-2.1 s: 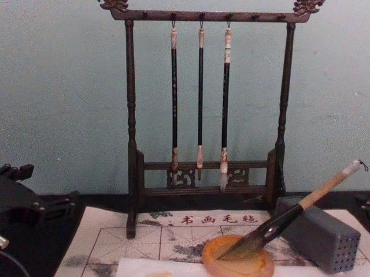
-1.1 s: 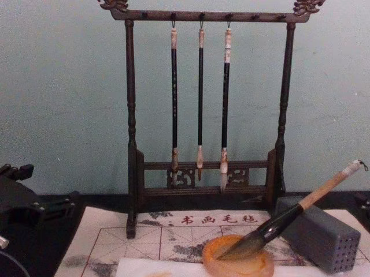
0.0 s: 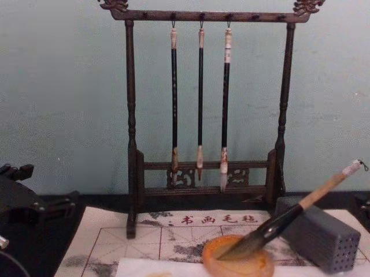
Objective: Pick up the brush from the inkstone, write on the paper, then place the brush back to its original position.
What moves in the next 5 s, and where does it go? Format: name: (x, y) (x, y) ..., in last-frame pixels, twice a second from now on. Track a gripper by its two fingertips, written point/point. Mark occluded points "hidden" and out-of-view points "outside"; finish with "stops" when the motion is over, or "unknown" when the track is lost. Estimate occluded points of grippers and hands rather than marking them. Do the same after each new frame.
robot's right gripper: (359, 197)/outside (359, 197)/outside (358, 194)/outside (344, 187)/outside (335, 175)/(366, 203) (320, 168)/(349, 200) (311, 166)/(338, 198) (305, 169)/(333, 200) (305, 168)/(333, 200) (308, 172)/(328, 196) (316, 180)/(323, 189)

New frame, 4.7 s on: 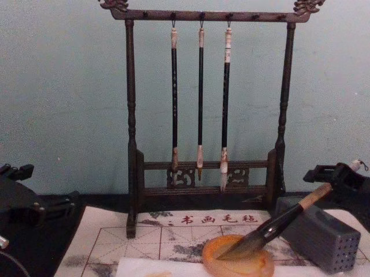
large calligraphy brush with wooden handle: (287, 216) (287, 216) (289, 210) (290, 193) (294, 184) (297, 178) (299, 179) (294, 205) (277, 229) (262, 249) (249, 255)
robot's right gripper: (311, 176)/(326, 193) (317, 181)/(323, 188) (317, 177)/(323, 184) (313, 148)/(319, 154) (308, 120)/(315, 125) (298, 103)/(305, 105) (305, 110)/(312, 111) (292, 131)/(298, 129) (272, 149)/(279, 145) (255, 169)/(262, 164) (240, 178)/(247, 171)

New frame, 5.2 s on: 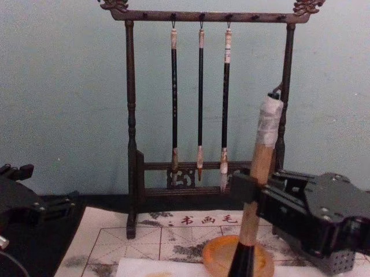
large calligraphy brush with wooden handle: (244, 258) (236, 264) (240, 273) (245, 276) (251, 259) (256, 228) (262, 198) (268, 187) (273, 182) (279, 176) (278, 187)
robot's right gripper: (236, 179)/(243, 172) (229, 187)/(236, 180) (231, 201)/(238, 193) (236, 216)/(242, 206) (241, 222)/(247, 211) (257, 158)/(264, 152) (264, 119)/(271, 118) (268, 114)/(275, 116) (291, 119)/(298, 125) (300, 130)/(306, 137) (301, 147)/(308, 153)

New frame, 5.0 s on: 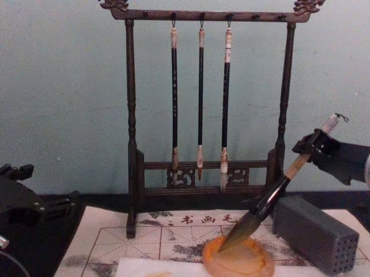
large calligraphy brush with wooden handle: (278, 187) (277, 196) (278, 200) (279, 203) (281, 206) (284, 210) (285, 213) stops
robot's right gripper: (301, 147)/(308, 153) (304, 156)/(311, 163) (306, 162)/(312, 169) (309, 166)/(316, 173) (308, 165)/(316, 173) (300, 157)/(322, 180) (296, 152)/(327, 184) (299, 155)/(330, 187) (304, 160)/(336, 192) (318, 166)/(351, 197) (319, 176)/(359, 194)

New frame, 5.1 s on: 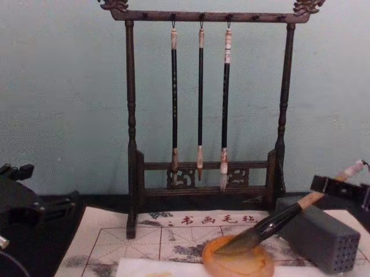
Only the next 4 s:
robot's right gripper: (317, 181)/(358, 195) (307, 209)/(351, 200) (299, 240)/(340, 217) (298, 245)/(339, 221) stops

